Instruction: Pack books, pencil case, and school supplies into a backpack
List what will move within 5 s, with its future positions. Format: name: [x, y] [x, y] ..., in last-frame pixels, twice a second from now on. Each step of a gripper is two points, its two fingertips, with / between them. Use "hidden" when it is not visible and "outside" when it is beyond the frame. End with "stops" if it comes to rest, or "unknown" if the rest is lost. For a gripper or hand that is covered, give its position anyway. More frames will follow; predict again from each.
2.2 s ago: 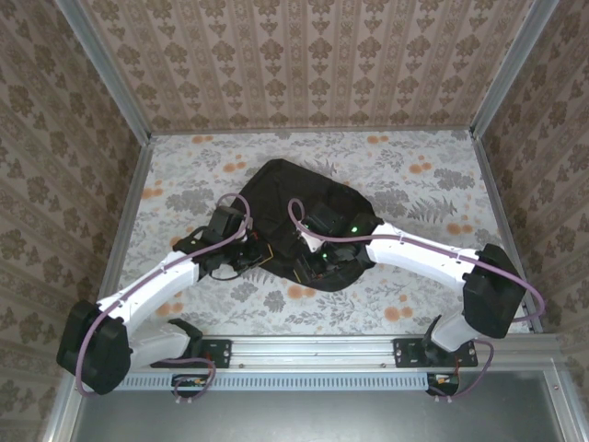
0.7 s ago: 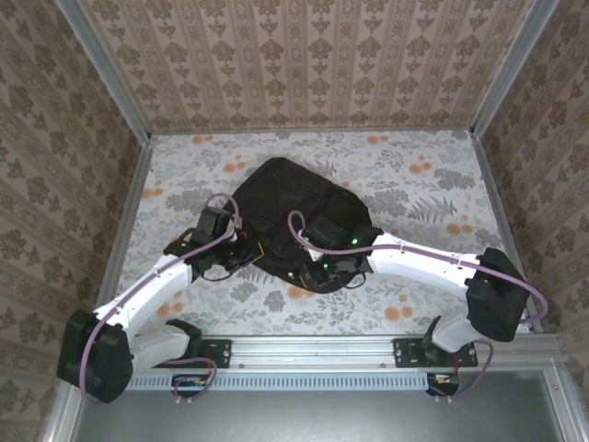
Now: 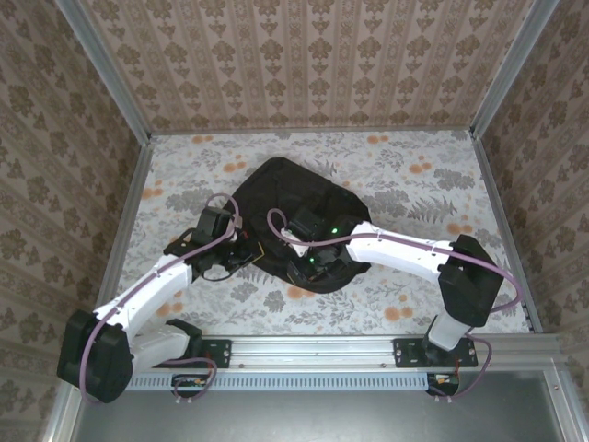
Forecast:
black backpack: [299, 225] [299, 225] [299, 225] [298, 225] [294, 223] [290, 220] [295, 212] [307, 208] stops
robot's left gripper: [263, 251]/[263, 251] [263, 251]/[263, 251] [262, 251]/[263, 251] [261, 250]/[261, 250] [256, 249]/[257, 249] [251, 243]/[252, 243] [249, 229]/[249, 229] [250, 206]/[263, 199] [268, 243]/[279, 235] [265, 250]/[274, 242] [267, 252]/[275, 245]
robot's right gripper: [294, 277]/[302, 272] [293, 284]/[298, 280] [295, 280]/[297, 279] [296, 279]/[297, 279] [307, 282]/[307, 282] [321, 275]/[322, 275] [322, 269]/[322, 268] [297, 268]/[297, 268] [289, 264]/[289, 264] stops

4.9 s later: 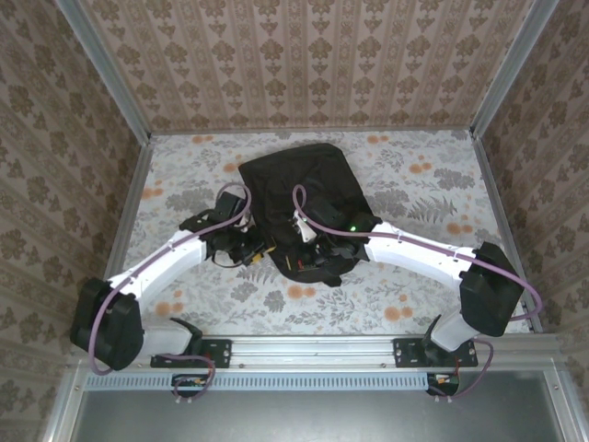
robot's left gripper: [265, 254]/[274, 246] [268, 244]/[268, 243] [261, 240]/[261, 240] [260, 238]/[260, 238] [266, 220]/[269, 218] [234, 226]/[247, 218] [263, 244]/[276, 237] [256, 246]/[268, 239] [260, 248]/[266, 244] [259, 242]/[259, 242] [260, 243]/[260, 243]
robot's right gripper: [289, 265]/[289, 265] [292, 268]/[292, 268] [299, 267]/[300, 267] [307, 267]/[307, 267] [293, 267]/[293, 267] [273, 264]/[274, 263] [269, 265]/[269, 265] [270, 265]/[270, 265] [271, 266]/[271, 266] [281, 264]/[281, 264] [290, 261]/[290, 260]

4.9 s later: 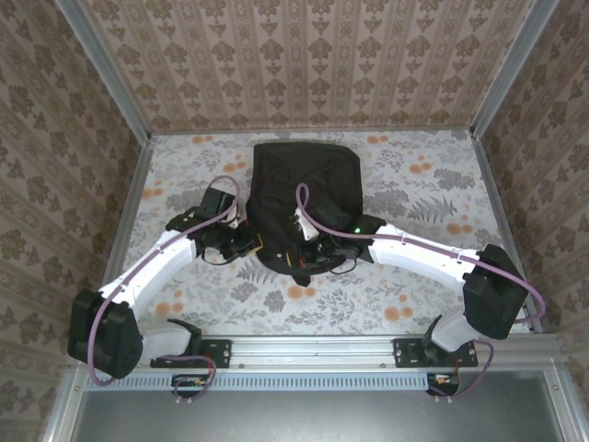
robot's right gripper: [290, 260]/[290, 260] [283, 260]/[283, 260] [285, 256]/[285, 256] [272, 252]/[273, 252] [283, 249]/[283, 249] [286, 251]/[286, 251] [290, 250]/[291, 250] [293, 234]/[294, 234] [316, 269]/[328, 255] [302, 283]/[306, 265] [303, 265]/[307, 246]

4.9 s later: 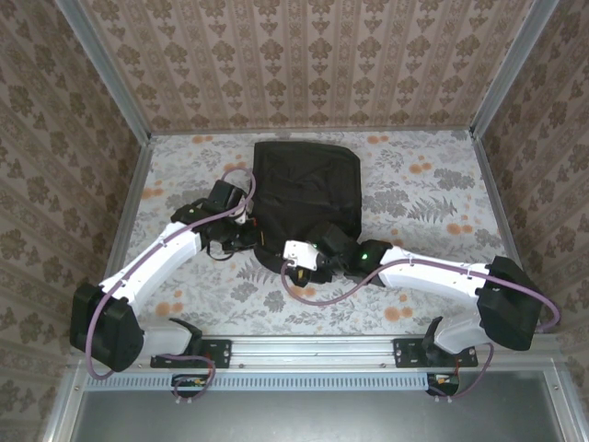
robot's right gripper: [301, 270]/[304, 250] [303, 259]/[305, 246] [303, 266]/[303, 266] [309, 274]/[311, 257] [308, 255]/[309, 232] [306, 239]/[306, 238] [312, 237]/[312, 236] [311, 252]/[311, 234] [295, 205]/[306, 193] [264, 237]/[277, 237] [253, 230]/[266, 231]

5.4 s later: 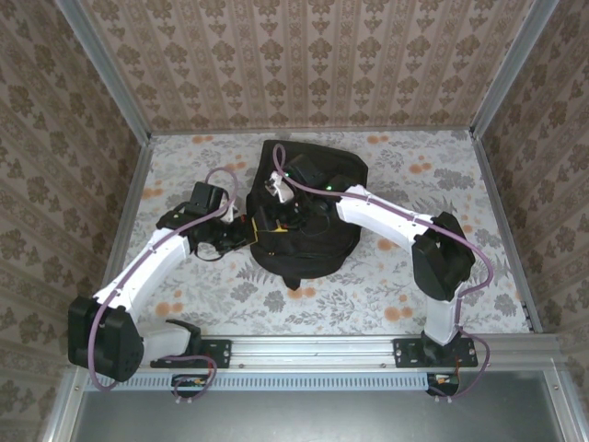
robot's left gripper: [257, 237]/[257, 237] [257, 238]/[257, 238] [257, 238]/[257, 238] [257, 238]/[257, 238] [257, 237]/[257, 237] [257, 237]/[257, 237] [258, 236]/[258, 236] [261, 235]/[261, 235] [258, 238]/[258, 238] [250, 241]/[257, 237] [237, 259]/[256, 244]
robot's right gripper: [255, 227]/[268, 227] [263, 238]/[276, 238] [267, 237]/[278, 239] [273, 241]/[283, 245] [276, 244]/[284, 248] [281, 250]/[286, 252] [288, 250]/[288, 250] [306, 250]/[307, 250] [317, 255]/[318, 255] [324, 257]/[324, 257] [291, 263]/[291, 263]

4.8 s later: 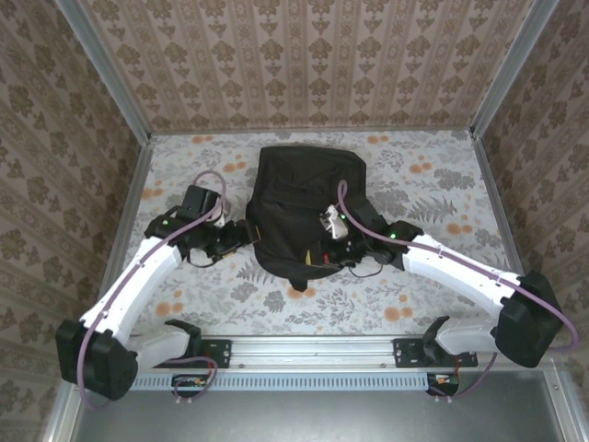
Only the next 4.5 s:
black backpack: [306, 211] [296, 214] [294, 214] [294, 214] [294, 213] [294, 212] [294, 211] [289, 208] stops
robot's left gripper: [238, 247]/[257, 236] [241, 275]/[256, 258] [244, 265]/[257, 249] [251, 258]/[251, 258] [247, 255]/[247, 255] [245, 253]/[245, 253] [242, 250]/[242, 250] [235, 240]/[236, 240] [226, 248]/[240, 235] [236, 257]/[246, 245]
robot's right gripper: [307, 261]/[307, 261] [273, 264]/[273, 264] [268, 266]/[269, 266] [272, 267]/[272, 267] [294, 267]/[294, 267] [303, 261]/[304, 261] [307, 253]/[307, 253] [271, 253]/[271, 253] [250, 244]/[250, 244] [254, 250]/[254, 250]

